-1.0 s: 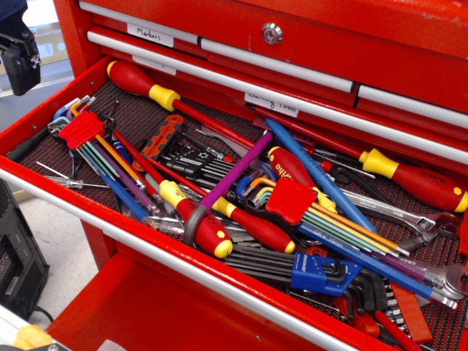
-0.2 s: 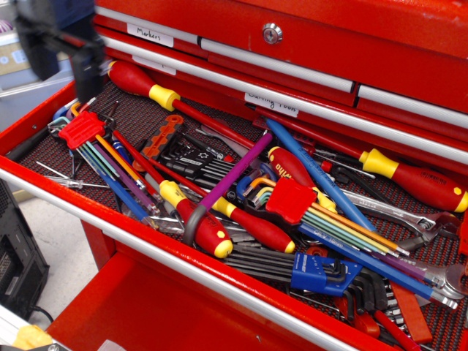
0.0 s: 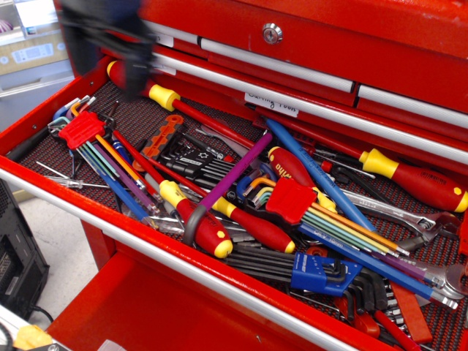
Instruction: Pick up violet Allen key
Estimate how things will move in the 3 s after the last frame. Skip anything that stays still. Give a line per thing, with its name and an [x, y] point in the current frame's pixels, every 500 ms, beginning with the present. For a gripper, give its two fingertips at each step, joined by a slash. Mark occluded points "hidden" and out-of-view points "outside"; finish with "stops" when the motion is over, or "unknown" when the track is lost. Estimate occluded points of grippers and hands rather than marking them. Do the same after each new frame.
violet Allen key: [225, 184] [225, 184] [225, 184] [225, 184] [225, 183] [210, 171] [173, 123]
rainbow hex key set in red holder: [333, 229] [333, 229] [333, 229] [331, 228] [325, 226] [313, 221] [312, 220]
black robot gripper: [83, 74]/[132, 99] [177, 139]/[230, 165] [203, 168]/[250, 195] [201, 182]/[240, 206] [210, 190]/[233, 203] [194, 178]/[211, 189] [160, 123]/[179, 134]

